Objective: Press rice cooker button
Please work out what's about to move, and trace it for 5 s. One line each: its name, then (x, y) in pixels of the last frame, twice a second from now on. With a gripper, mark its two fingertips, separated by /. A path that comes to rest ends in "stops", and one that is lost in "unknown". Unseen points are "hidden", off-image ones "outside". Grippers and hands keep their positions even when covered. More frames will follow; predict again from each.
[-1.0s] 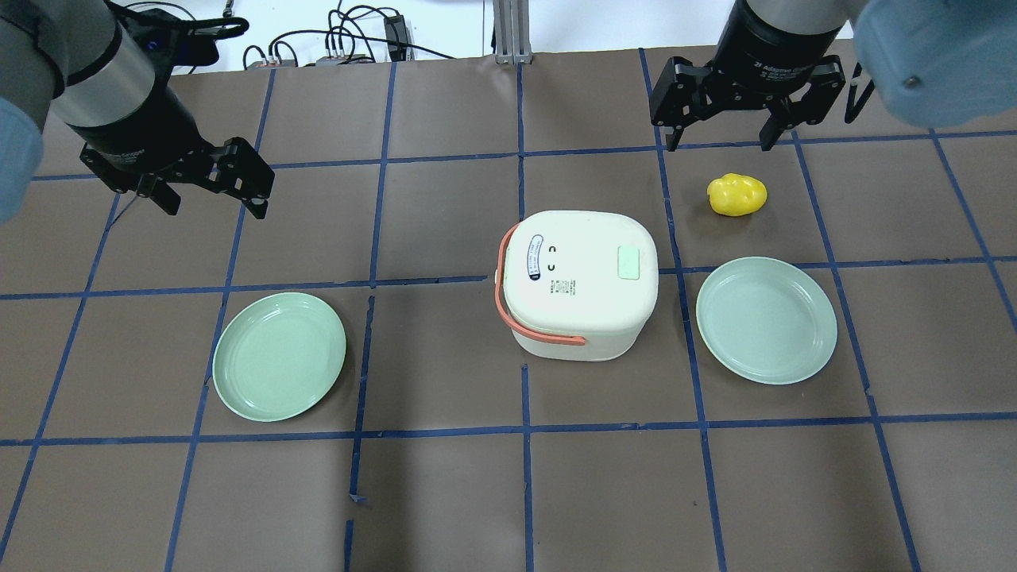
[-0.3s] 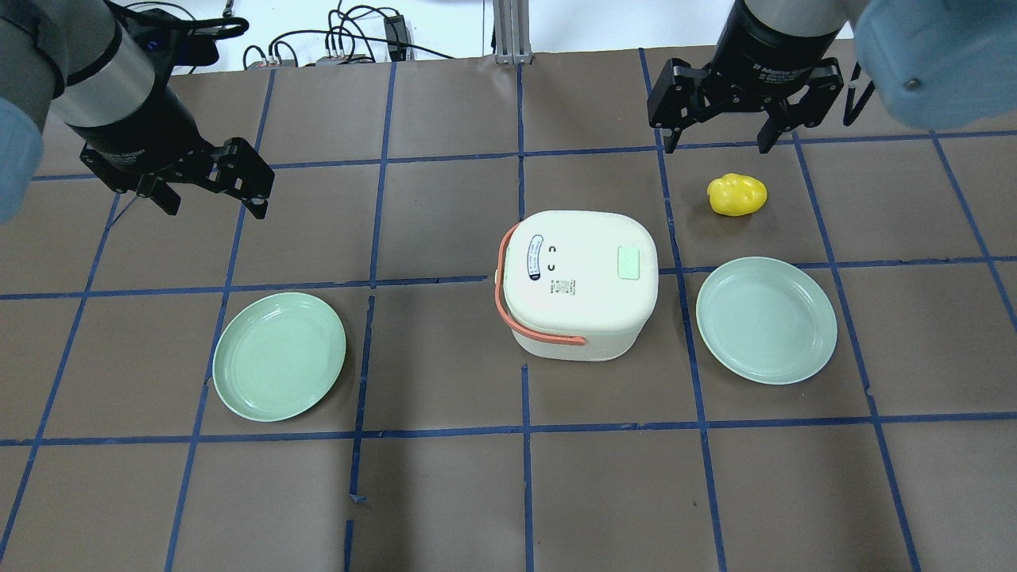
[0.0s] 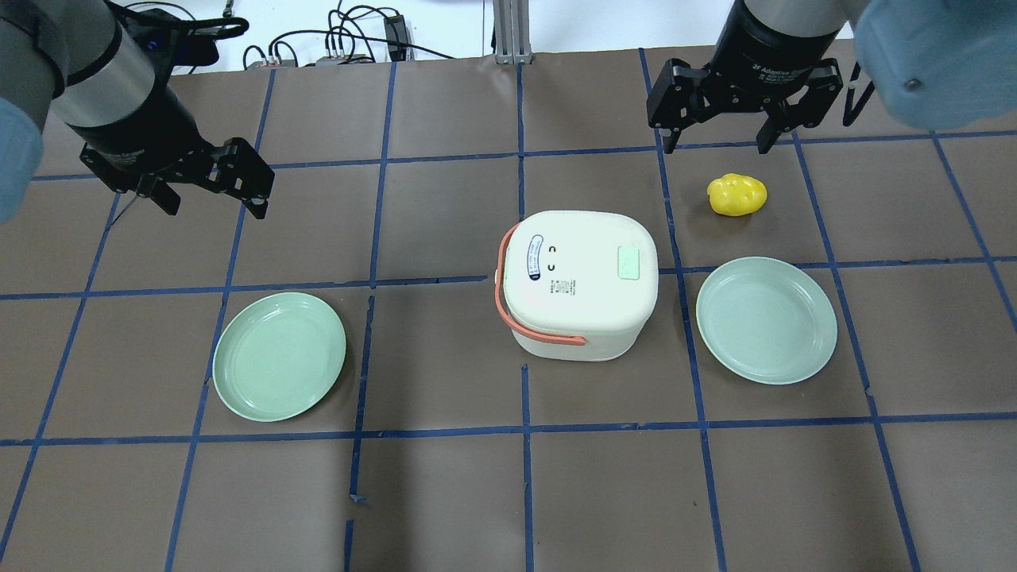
robot's right gripper: (670, 145)/(756, 147) (652, 149)/(738, 154) (609, 192)/(687, 199) (612, 255)/(649, 259) (635, 251)/(640, 251) (632, 250)/(637, 251) (628, 254)/(634, 254) (626, 258)/(633, 258) (626, 263)/(633, 264) stops

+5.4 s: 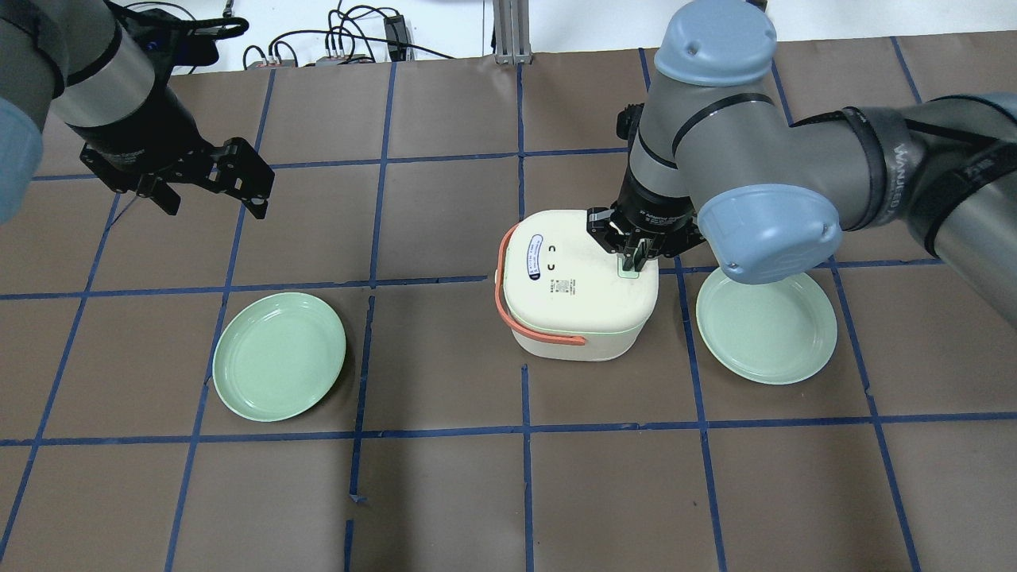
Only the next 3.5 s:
white rice cooker lid: (580, 268) (541, 244) (513, 227) stops
robot's right gripper: (626, 263)/(635, 264) (619, 209)/(657, 215) (655, 137)/(733, 146) (675, 138)/(761, 147) (675, 150)/(760, 159) (671, 152)/(756, 161) stops

